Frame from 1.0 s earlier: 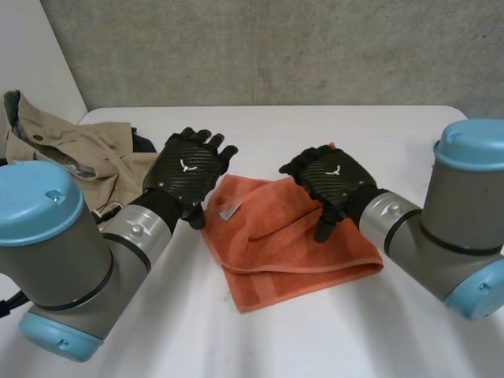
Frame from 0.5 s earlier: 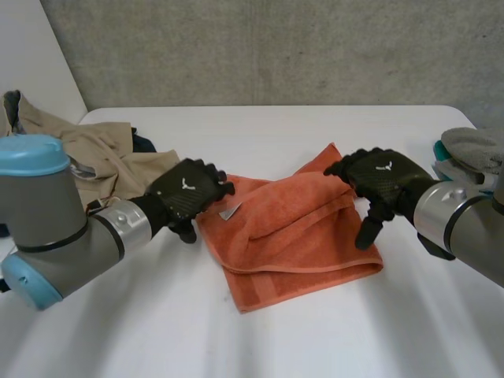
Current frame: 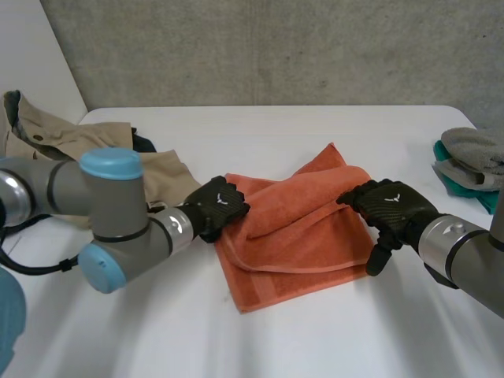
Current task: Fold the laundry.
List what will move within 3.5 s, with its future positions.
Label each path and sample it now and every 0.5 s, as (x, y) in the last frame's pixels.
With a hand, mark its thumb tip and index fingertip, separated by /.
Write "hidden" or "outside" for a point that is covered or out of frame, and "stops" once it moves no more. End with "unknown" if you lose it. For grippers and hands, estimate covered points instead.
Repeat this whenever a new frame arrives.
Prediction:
orange towel: (293, 232) (274, 214) (298, 167) (263, 195) (240, 192) (228, 169) (248, 108) (268, 48)
left robot hand: (214, 237)/(245, 213) (213, 130)/(224, 113) (168, 84)/(174, 67) (123, 126)/(126, 110) (123, 114)/(126, 96) (118, 95)/(122, 77) outside outside
right robot hand: (372, 272)/(339, 201) (363, 292)/(344, 225) (402, 142)/(395, 118) (340, 172)/(322, 151) (374, 200)/(336, 153) (369, 208)/(343, 183) outside outside

